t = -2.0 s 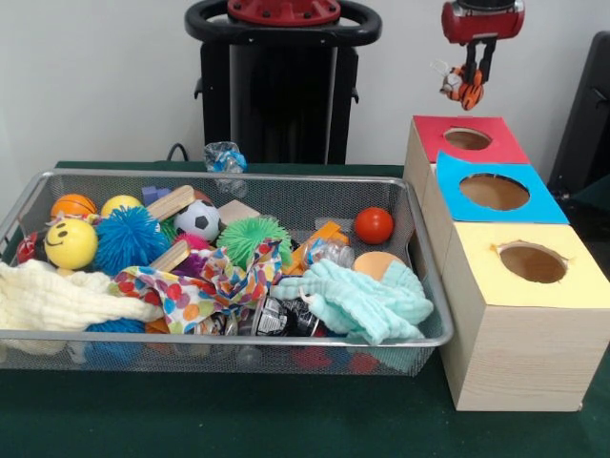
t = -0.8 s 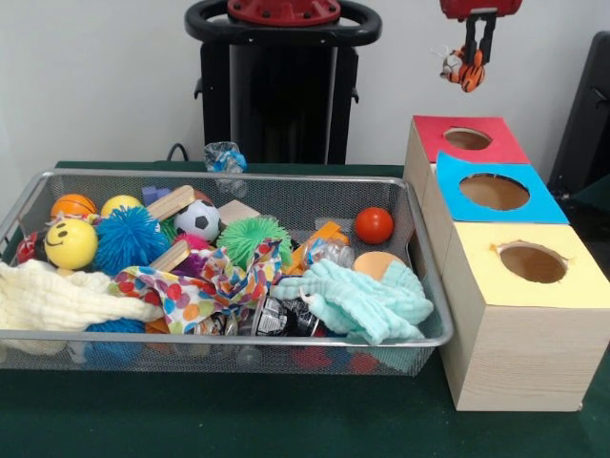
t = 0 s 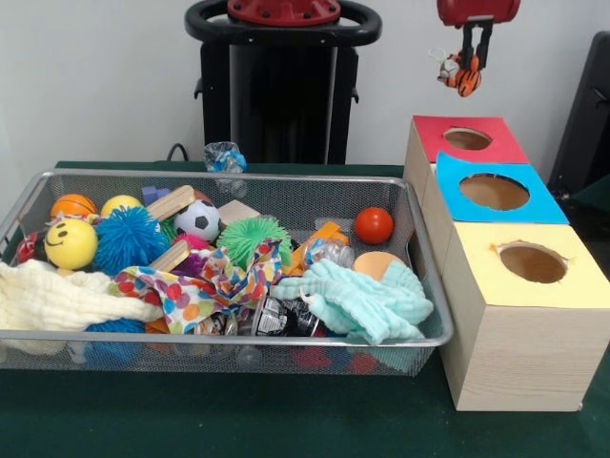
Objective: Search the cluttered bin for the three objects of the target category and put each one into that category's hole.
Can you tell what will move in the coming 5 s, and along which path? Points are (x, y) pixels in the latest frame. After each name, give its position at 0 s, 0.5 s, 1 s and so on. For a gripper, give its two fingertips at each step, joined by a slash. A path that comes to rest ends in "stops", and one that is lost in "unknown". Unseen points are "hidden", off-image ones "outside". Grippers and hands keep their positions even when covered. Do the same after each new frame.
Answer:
small plush tiger: (460, 73) (458, 77) (458, 77) (465, 81) (476, 88) (489, 95) (498, 98) (500, 97) (498, 94) (482, 99) (470, 104)
gripper: (468, 67)/(468, 67) (466, 70)/(466, 70) (466, 70)/(466, 70) (473, 74)/(473, 74) (486, 83)/(485, 83) (497, 89)/(497, 89) (507, 92)/(507, 92) (509, 93)/(509, 93) (506, 88)/(506, 88) (493, 92)/(493, 92) (477, 99)/(477, 99)

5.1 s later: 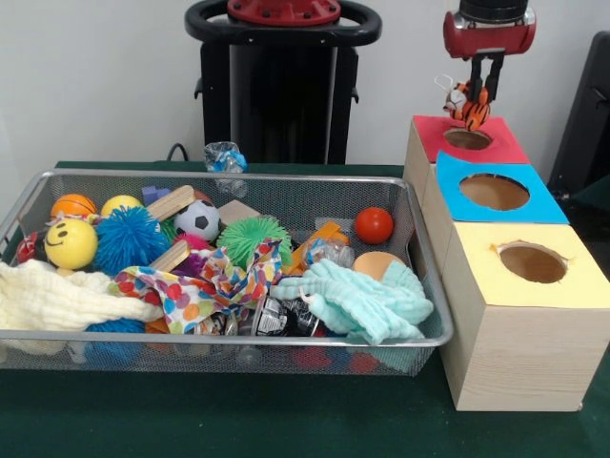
small plush tiger: (469, 104) (471, 104) (474, 104) (474, 104) (474, 104) (471, 116) (468, 131) stops
gripper: (477, 99)/(477, 99) (480, 99)/(480, 99) (482, 98)/(482, 98) (482, 98)/(482, 98) (482, 98)/(482, 98) (497, 97)/(468, 100) (500, 97)/(470, 100) (500, 97)/(470, 100) (499, 100)/(469, 104) (498, 102)/(470, 107) (495, 95)/(469, 100)

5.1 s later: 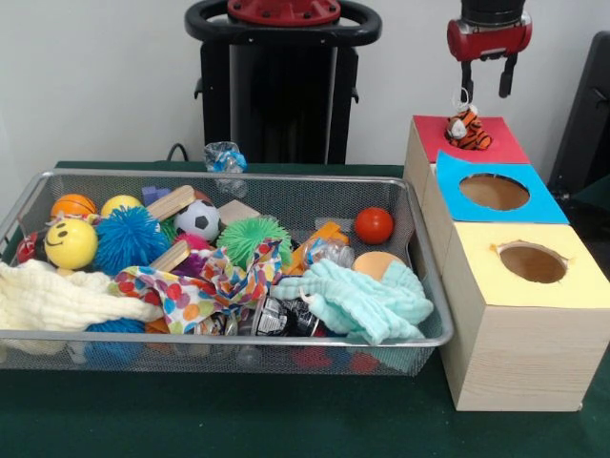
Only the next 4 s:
gripper: (494, 94)/(468, 99) (487, 90)/(461, 95) (485, 89)/(459, 94) (484, 95)/(457, 99) (483, 102)/(458, 107) (481, 97)/(454, 101) (478, 92)/(452, 96) stops

